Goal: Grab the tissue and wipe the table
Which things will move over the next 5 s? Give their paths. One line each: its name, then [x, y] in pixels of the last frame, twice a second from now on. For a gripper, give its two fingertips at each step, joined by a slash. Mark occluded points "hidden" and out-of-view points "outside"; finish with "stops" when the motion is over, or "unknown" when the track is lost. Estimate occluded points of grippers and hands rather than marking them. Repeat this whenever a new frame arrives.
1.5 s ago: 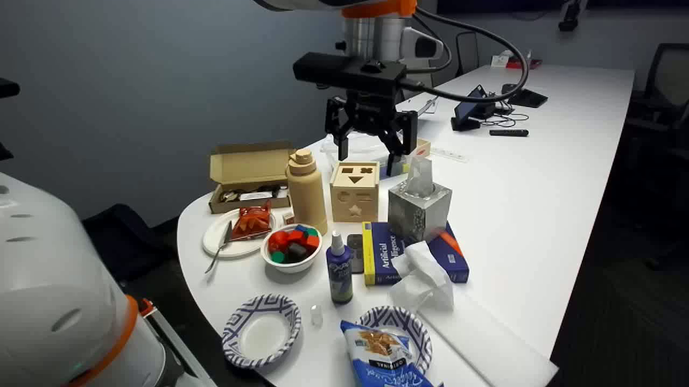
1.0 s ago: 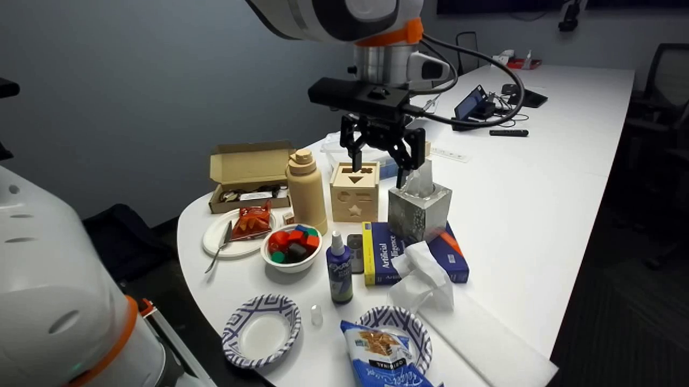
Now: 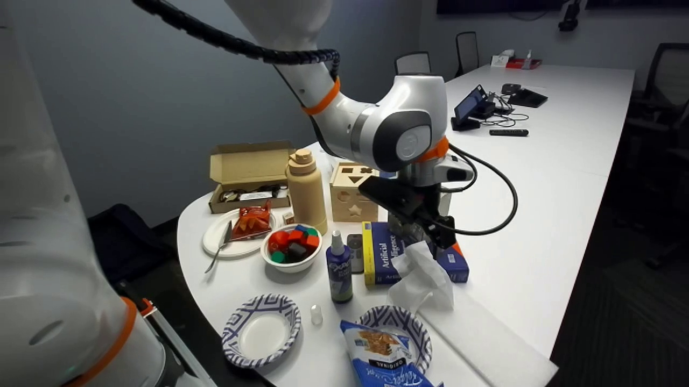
white tissue: [422, 278] [423, 280] [423, 281] [421, 283] [409, 270] [365, 216] [314, 200] [268, 224] [260, 235] [247, 241] [216, 241]
gripper: [436, 256]/[406, 237] [439, 262]/[411, 241] [435, 261]/[422, 251] [427, 263]/[426, 263] [420, 245]/[420, 245] [387, 179]/[387, 179] [304, 136]/[304, 136] [270, 182]/[269, 182] [273, 205]/[272, 205] [260, 209]/[260, 209] [222, 204]/[222, 204]

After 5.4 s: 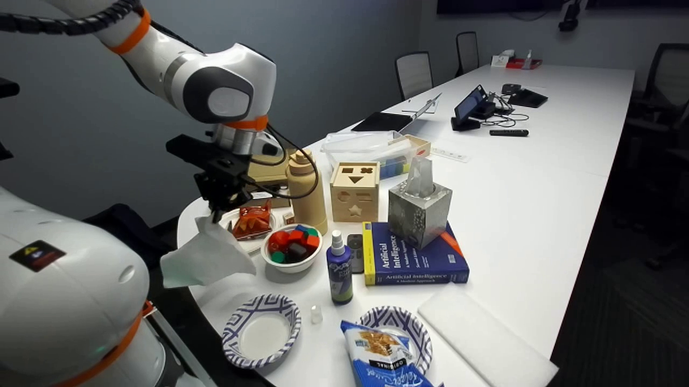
white tissue: [208, 257] [215, 286] [221, 288] [222, 287] [227, 286] stops
gripper: [216, 221]/[216, 221] [220, 248]/[219, 248] [228, 260]/[226, 259] [242, 251]/[225, 238] [246, 247]/[227, 228] [239, 252]/[229, 228] [218, 256]/[214, 230] [194, 252]/[193, 224] [192, 276]/[182, 250] [195, 290]/[180, 266] [202, 284]/[186, 263]

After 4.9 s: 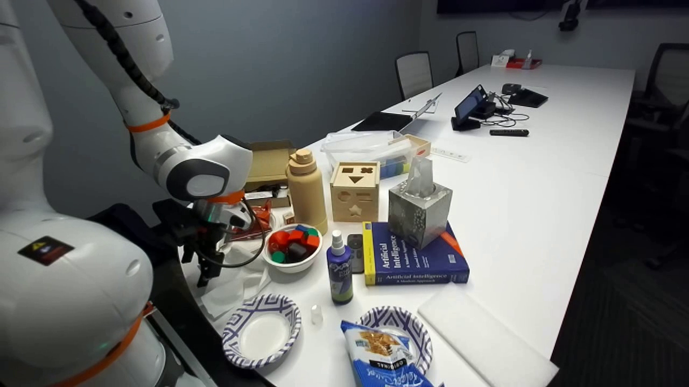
white tissue: [231, 284] [232, 283] [233, 282] [232, 280] [231, 277] [225, 269] [229, 263] [229, 264] [224, 269] [213, 275] [208, 274]
gripper: [201, 285]/[185, 263] [207, 280]/[191, 260] [205, 274]/[196, 262] [203, 264]/[202, 264] [205, 257]/[205, 257] [208, 239]/[207, 239] [214, 232]/[214, 231] [217, 235]/[217, 235] [199, 245]/[200, 245] [181, 249]/[182, 248] [179, 242]/[179, 242]

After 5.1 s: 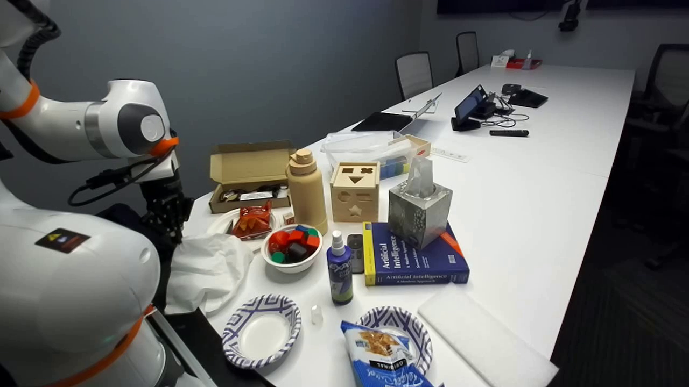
white tissue: [207, 273] [208, 272] [216, 268] [218, 270] [221, 272] [224, 275] [223, 275] [219, 278] [207, 281] [198, 284] [197, 286]
gripper: [179, 242]/[179, 241] [182, 240]/[182, 239] [200, 233]/[201, 233] [201, 239]/[201, 238] [197, 243]/[197, 243] [210, 242]/[211, 241] [214, 240]/[214, 240] [201, 245]/[201, 245] [181, 256]/[182, 256] [165, 273]/[165, 273] [165, 280]/[165, 280]

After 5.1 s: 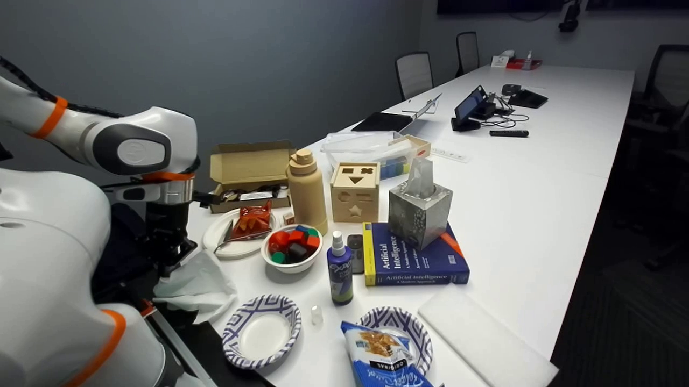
white tissue: [197, 286] [198, 287] [199, 287] [204, 289] [210, 291] [217, 291] [221, 291] [225, 291] [229, 290] [231, 294] [233, 298]
gripper: [165, 281]/[165, 281] [166, 286]/[166, 286] [167, 287]/[168, 287] [168, 286]/[169, 286] [186, 278]/[186, 278] [214, 285]/[214, 285] [223, 301]/[223, 301] [232, 304]/[233, 304] [233, 288]/[233, 288] [247, 281]/[247, 281] [236, 289]/[237, 289]

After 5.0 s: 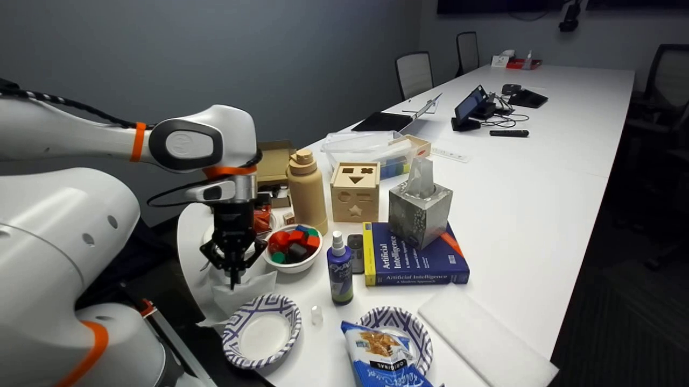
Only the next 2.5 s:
white tissue: [233, 298] [229, 304] [222, 313] stops
gripper: [236, 289]/[237, 289] [222, 307]/[223, 307] [209, 328]/[224, 328] [203, 313]/[243, 313] [208, 286]/[251, 288] [195, 251]/[240, 255]

